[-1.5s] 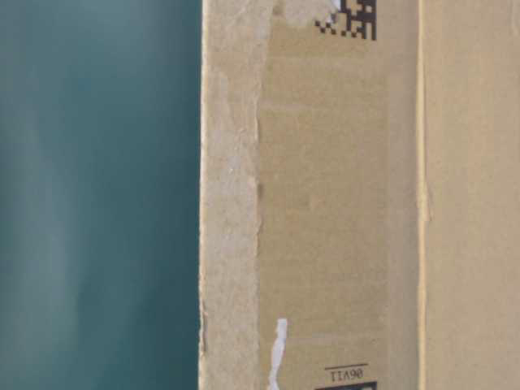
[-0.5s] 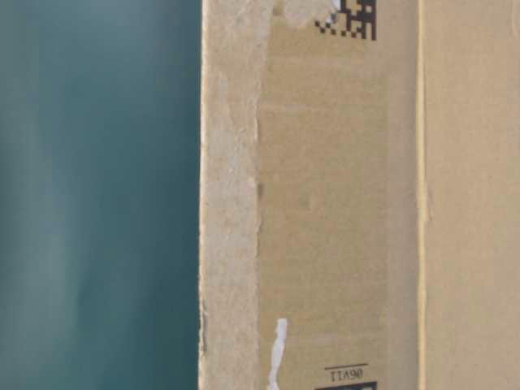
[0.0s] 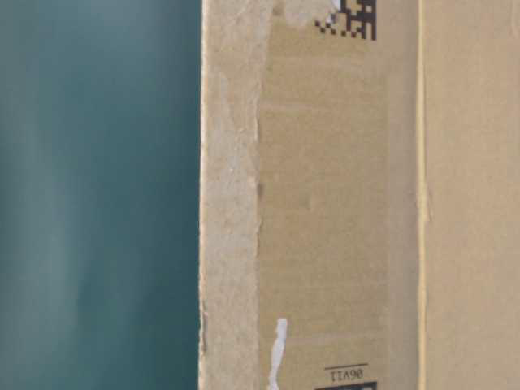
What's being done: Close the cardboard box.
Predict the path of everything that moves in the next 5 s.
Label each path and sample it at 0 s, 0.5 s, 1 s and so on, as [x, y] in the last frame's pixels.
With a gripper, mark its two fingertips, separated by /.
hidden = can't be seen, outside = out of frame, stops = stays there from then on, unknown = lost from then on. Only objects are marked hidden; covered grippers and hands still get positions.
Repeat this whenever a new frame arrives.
left gripper: outside outside outside outside outside outside [297, 191]/[301, 191] [313, 166]/[317, 166] [317, 167]/[321, 167] stops

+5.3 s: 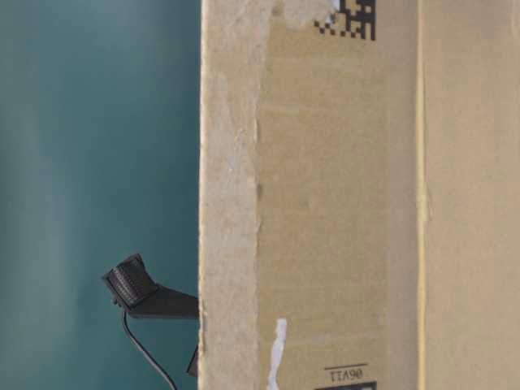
cardboard box: [362, 195] [372, 195] [392, 197] [399, 199] [393, 200] [391, 200] [386, 200] [381, 200] [386, 200] [416, 197] [422, 197]
left gripper: [318, 169]/[322, 169] [318, 171]/[322, 171] [316, 169]/[321, 171] [277, 175]/[283, 178] [214, 196]/[219, 200] [208, 217]/[211, 221] [221, 230]/[224, 234] [234, 242]/[236, 248] [251, 263]/[254, 269] [314, 288]/[319, 295] [329, 294]/[335, 301]
right gripper: outside [278, 15]/[288, 12] [334, 39]/[346, 33] [367, 53]/[379, 46] [366, 54]/[378, 47] [365, 55]/[377, 49] [363, 57]/[375, 51] [361, 59]/[374, 53] [357, 64]/[369, 57] [355, 66]/[367, 60] [346, 73]/[359, 67]

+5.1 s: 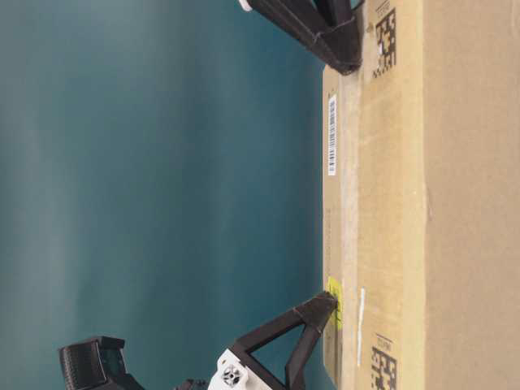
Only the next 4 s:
left gripper: [329, 294]/[336, 301] [322, 299]/[331, 307] [315, 305]/[327, 313] [303, 332]/[318, 338] [331, 334]/[343, 339] [338, 334]/[349, 338] stops
right gripper: [344, 74]/[357, 68] [339, 78]/[351, 72] [333, 81]/[345, 76] [336, 82]/[348, 77] stops

